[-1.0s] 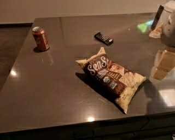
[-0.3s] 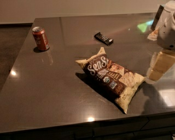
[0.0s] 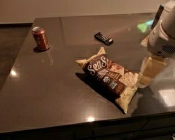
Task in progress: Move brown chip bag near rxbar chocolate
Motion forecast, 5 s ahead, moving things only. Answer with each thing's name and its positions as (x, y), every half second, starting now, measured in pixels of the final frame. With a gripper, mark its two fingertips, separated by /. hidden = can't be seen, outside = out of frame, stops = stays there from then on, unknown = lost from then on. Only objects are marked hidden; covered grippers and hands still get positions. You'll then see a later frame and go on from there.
brown chip bag: (110, 78) (110, 78) (110, 78) (110, 78) (110, 78) (111, 76) (111, 72) (114, 64) (118, 57) (120, 51) (122, 45)
robot gripper: (140, 86)/(142, 44) (128, 91)/(133, 52) (119, 95)/(126, 57) (111, 97)/(121, 61) (108, 95)/(119, 65) (108, 90)/(117, 69) (110, 82)/(116, 70) (116, 72)/(121, 62) (121, 63)/(125, 54) (122, 57)/(126, 48) (124, 50)/(128, 42)

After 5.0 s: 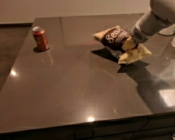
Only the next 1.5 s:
brown chip bag: (122, 45) (123, 42) (124, 42) (125, 42)
robot gripper: (124, 50)/(128, 42) (124, 47)/(128, 38) (123, 46)/(129, 35) (123, 46)/(130, 33)

